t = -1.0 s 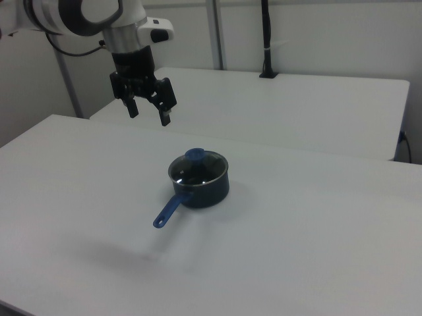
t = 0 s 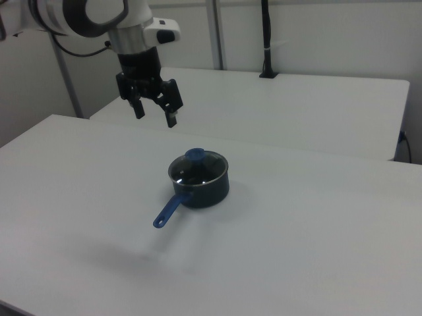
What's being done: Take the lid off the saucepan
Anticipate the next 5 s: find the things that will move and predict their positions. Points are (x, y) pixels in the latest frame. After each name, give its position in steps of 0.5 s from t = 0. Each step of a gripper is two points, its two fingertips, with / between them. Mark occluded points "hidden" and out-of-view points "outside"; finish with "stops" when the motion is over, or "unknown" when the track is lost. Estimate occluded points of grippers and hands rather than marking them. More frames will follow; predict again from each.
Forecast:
glass lid with blue knob: (198, 167) (198, 167) (198, 167) (198, 166) (198, 166) (192, 167) (165, 175) (138, 183) (121, 194) (122, 210) (122, 227)
gripper: (173, 125)/(144, 118) (196, 125)/(180, 110) (198, 147)/(190, 130) (197, 162)/(191, 147) (199, 167)/(193, 153) (200, 166)/(195, 156) (195, 158)/(188, 151) (159, 169)/(147, 165) (125, 197)/(110, 195) (124, 223)/(109, 221) (130, 226)/(109, 223)

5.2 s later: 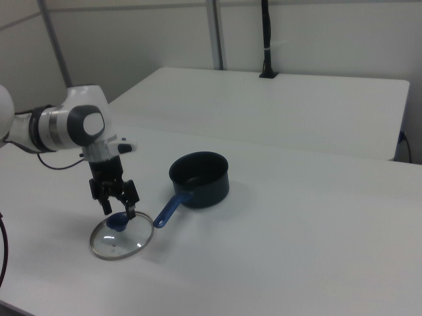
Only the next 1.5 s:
gripper: (132, 218)/(111, 214) (136, 168)/(116, 162) (158, 143)/(138, 133) (181, 124)/(154, 118)

